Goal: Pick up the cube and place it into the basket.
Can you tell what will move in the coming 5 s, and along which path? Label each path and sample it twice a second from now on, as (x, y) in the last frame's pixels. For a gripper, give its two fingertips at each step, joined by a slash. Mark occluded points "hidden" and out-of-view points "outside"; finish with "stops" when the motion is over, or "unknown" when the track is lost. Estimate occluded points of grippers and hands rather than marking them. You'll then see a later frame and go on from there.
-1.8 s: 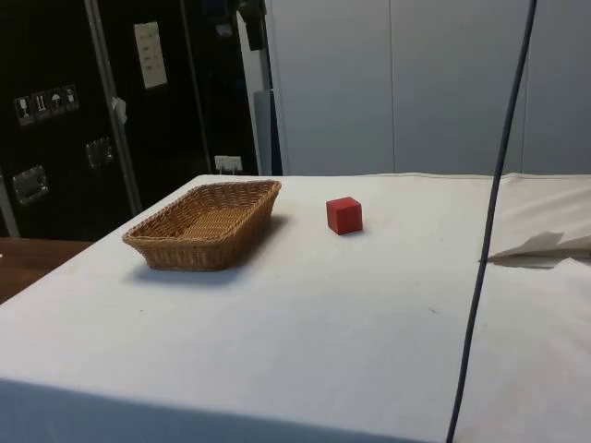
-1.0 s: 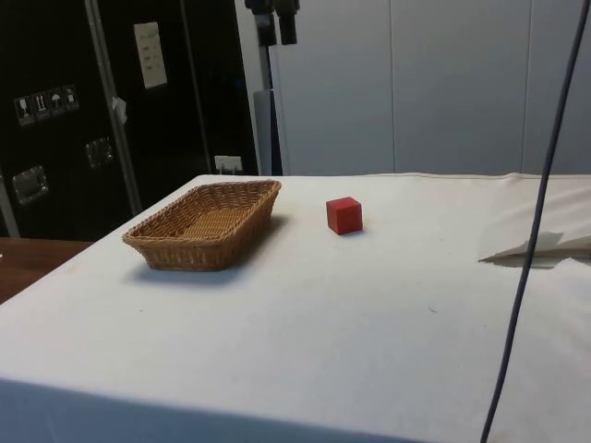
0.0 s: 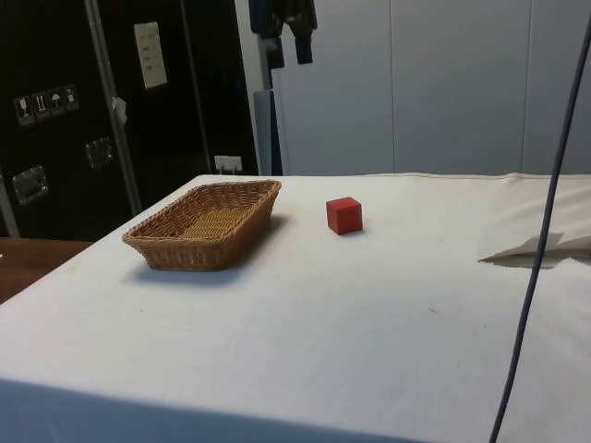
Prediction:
black two-finger gripper: (276, 67)/(305, 63) (275, 82)/(310, 75) (276, 93)/(316, 85) (282, 106)/(324, 95) (285, 119)/(329, 106) (287, 132)/(335, 118) (290, 143)/(339, 128) (291, 152)/(342, 138) (293, 164)/(344, 151) (301, 176)/(351, 163) (311, 186)/(359, 172)

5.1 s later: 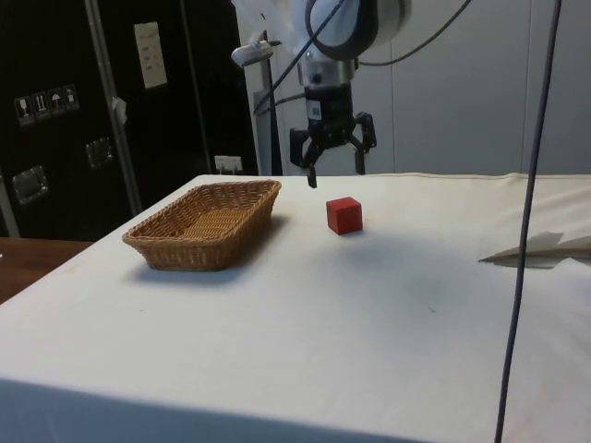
red cube: (344, 215) (344, 215) (344, 215) (344, 215) (344, 215) (344, 215) (344, 215) (346, 215) (344, 201) (340, 179) (338, 159)
black two-finger gripper: (313, 187)/(361, 174) (325, 193)/(370, 179) (326, 195)/(371, 182) (326, 203)/(372, 190) (325, 212)/(372, 199) (325, 218)/(371, 205) (326, 222)/(368, 210) (330, 225)/(364, 212) (329, 212)/(358, 198) (325, 190)/(354, 176) (322, 169)/(352, 156)

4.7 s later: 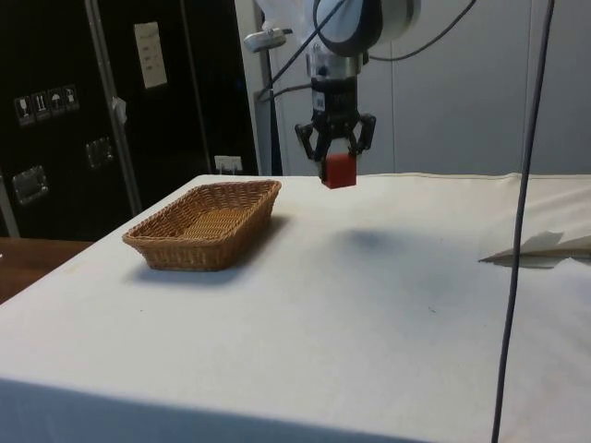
red cube: (339, 171) (337, 151) (335, 131) (332, 111) (331, 107) (320, 110) (309, 112) (300, 116) (288, 120) (272, 121) (265, 121)
black two-finger gripper: (323, 181)/(353, 168) (321, 161)/(351, 149) (320, 140)/(350, 129) (318, 120)/(348, 110) (317, 116)/(344, 105) (306, 119)/(333, 108) (296, 123)/(322, 110) (288, 127)/(311, 114) (276, 131)/(298, 116) (260, 132)/(280, 117) (255, 132)/(273, 117)

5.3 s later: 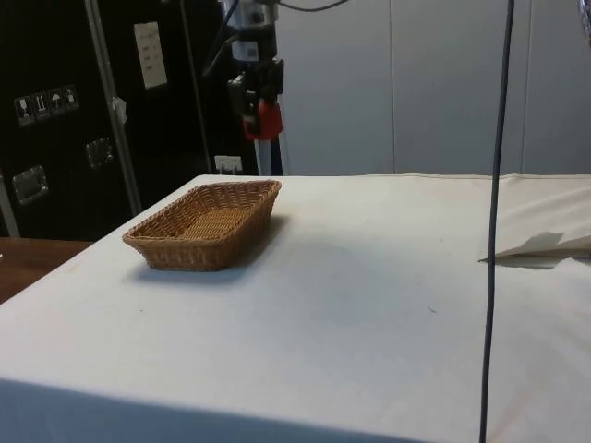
red cube: (262, 122) (248, 130) (236, 141) (217, 153) (203, 161) (198, 167) (198, 177) (198, 190) (201, 204) (204, 219) (205, 223)
black two-finger gripper: (252, 133)/(271, 118) (239, 142)/(256, 126) (227, 153)/(244, 137) (207, 165)/(224, 148) (194, 174)/(211, 156) (188, 180)/(205, 162) (187, 191)/(206, 171) (188, 204)/(207, 185) (191, 218)/(209, 198) (194, 232)/(212, 213) (193, 237)/(215, 214)

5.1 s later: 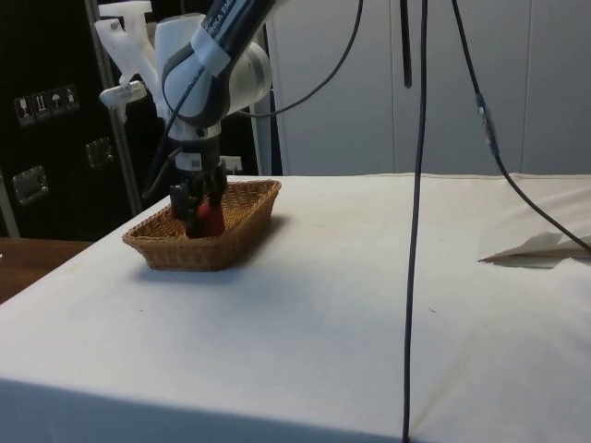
black two-finger gripper: (193, 237)/(216, 214) (189, 236)/(218, 211) (181, 212)/(210, 191) (175, 192)/(206, 172) (173, 171)/(202, 153) (172, 151)/(199, 134) (173, 125)/(198, 109) (173, 112)/(199, 96) (186, 111)/(211, 95) (199, 114)/(221, 98) (207, 116)/(228, 101)

